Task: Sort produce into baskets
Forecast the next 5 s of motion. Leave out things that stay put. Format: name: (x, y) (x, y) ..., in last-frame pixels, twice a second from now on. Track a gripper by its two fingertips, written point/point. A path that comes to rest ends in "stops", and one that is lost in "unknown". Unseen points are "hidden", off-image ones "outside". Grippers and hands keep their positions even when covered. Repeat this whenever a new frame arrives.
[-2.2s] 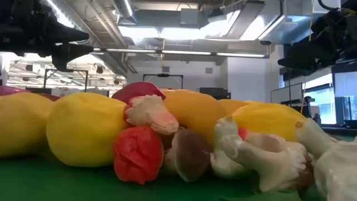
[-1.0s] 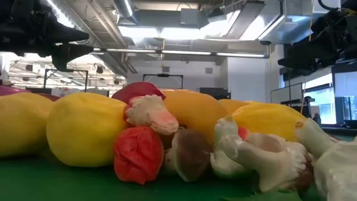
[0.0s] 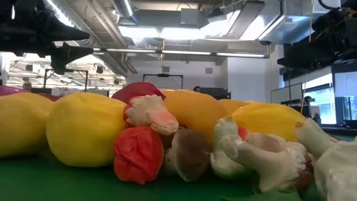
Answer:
robot's left gripper: (94, 52)/(91, 39) (94, 35)/(90, 20) outside outside (109, 4)/outside (110, 30)/(110, 14) (111, 27)/(108, 12) (110, 31)/(109, 15) (112, 36)/(112, 22) (118, 34)/(118, 20) (119, 33)/(119, 19)
robot's right gripper: (288, 57)/(280, 64) (283, 43)/(278, 56) (285, 30)/(278, 48) (268, 1)/(265, 16) (254, 46)/(246, 53) (269, 49)/(259, 59) (292, 47)/(277, 66) (326, 71)/(298, 85) (331, 150)/(302, 142) (348, 139)/(304, 138) (329, 124)/(293, 131)

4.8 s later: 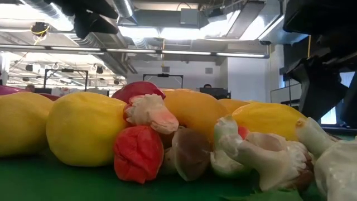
small tan mushroom: hidden hidden hidden hidden hidden (271, 76) (199, 67) (162, 51) (149, 52) (136, 52) (131, 49)
wrinkled red mushroom: (138, 154) (138, 154) (136, 154) (128, 154) (113, 155) (99, 155) (93, 154) stops
pink-stemmed red mushroom: (150, 113) (150, 113) (148, 113) (145, 119) (145, 134) (145, 149) (138, 154) stops
brown-capped mushroom: (187, 154) (187, 154) (185, 154) (182, 155) (181, 157) stops
robot's left gripper: (119, 33)/(119, 19) (119, 32)/(118, 19) (119, 33)/(118, 20) (119, 33)/(118, 20) (119, 32)/(118, 19) (118, 4)/outside outside outside outside (105, 14)/(104, 2) (107, 24)/(108, 14)
robot's right gripper: (338, 126)/(299, 129) (331, 142)/(296, 146) (328, 171)/(297, 168) (321, 170)/(302, 167) (313, 162)/(306, 162) (257, 81)/(254, 86) (190, 69)/(192, 72) (156, 53)/(159, 55) (122, 55)/(126, 56) (124, 55)/(127, 56) (130, 47)/(133, 49)

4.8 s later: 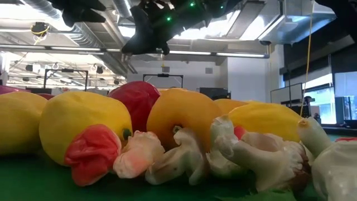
small tan mushroom: (128, 52) (135, 45) (138, 40) (135, 36) (140, 43) hidden hidden hidden hidden hidden hidden
robot's left gripper: (107, 22)/(107, 11) (109, 28)/(110, 17) (114, 42)/(117, 35) (122, 33)/(119, 21) (121, 48)/(118, 40) (111, 62)/(107, 58) (108, 70)/(104, 67) (132, 90)/(130, 91) (148, 107)/(147, 109) (157, 118)/(154, 120) (154, 126)/(151, 128)
robot's right gripper: (125, 51)/(129, 52) (136, 43)/(139, 45) (135, 40)/(137, 42) (132, 35)/(134, 38) (133, 39)/(135, 42) (124, 84)/(127, 86) (129, 78)/(133, 82) (196, 23)/(193, 32) (211, 0)/(205, 12) (213, 3)/(208, 15) (215, 4)/(210, 16)

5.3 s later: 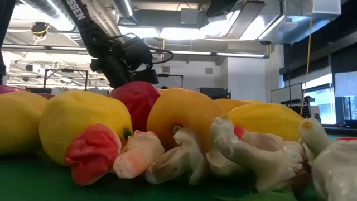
robot's left gripper: (155, 126)/(152, 128) (152, 134)/(151, 136) (156, 131)/(155, 132) (156, 131)/(156, 131) (152, 89)/(153, 89) (111, 76)/(112, 76) (95, 89)/(99, 93) (122, 69)/(116, 58) (128, 5)/outside (150, 19)/outside (106, 57)/(91, 48)
robot's right gripper: (214, 4)/(210, 16) (213, 2)/(209, 15) (213, 2)/(209, 15) (213, 0)/(210, 15) outside/(210, 12) outside/(210, 12) (221, 1)/(216, 16) outside outside outside outside

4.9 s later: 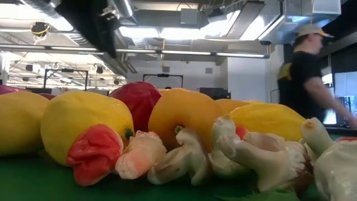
round red fruit: (45, 114) (45, 114) (45, 114) (47, 113) (49, 112) (57, 112) (73, 77) (27, 53) hidden hidden hidden
pink-stemmed red mushroom: (141, 155) (141, 155) (141, 155) (139, 157) (138, 160) stops
brown-capped mushroom: (181, 158) (181, 158) (181, 158) (182, 158) (184, 158) (183, 164) (189, 164) stops
orange: (186, 123) (186, 123) (186, 123) (192, 123) (199, 123) (210, 124) stops
large dark red fruit: (136, 109) (136, 109) (136, 109) (141, 109) (146, 109) (155, 111) stops
long-stemmed beige mushroom: (269, 162) (269, 162) (269, 162) (277, 164) (286, 166) (306, 172) stops
white mushroom: (228, 150) (228, 150) (228, 150) (234, 151) (240, 152) (253, 155) stops
yellow lemon: (268, 126) (268, 126) (268, 126) (275, 127) (282, 127) (293, 128) stops
robot's left gripper: (113, 58)/(100, 51) (79, 81)/(56, 74) (68, 87)/(29, 72) (63, 105)/(15, 97) (71, 114)/(26, 111) (75, 110)/(42, 109) (84, 75)/(59, 68) (21, 43)/outside outside outside (71, 51)/(74, 47)

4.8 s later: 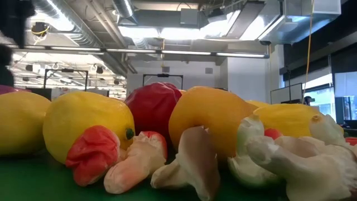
robot's left gripper: (24, 48)/(12, 38) (119, 59)/(128, 54) (144, 82)/(145, 80) (153, 104)/(149, 104) (156, 108)/(153, 103) (156, 126)/(152, 123) (155, 126)/(152, 124) (148, 118)/(146, 115) (130, 64)/(127, 48) (32, 9)/outside outside

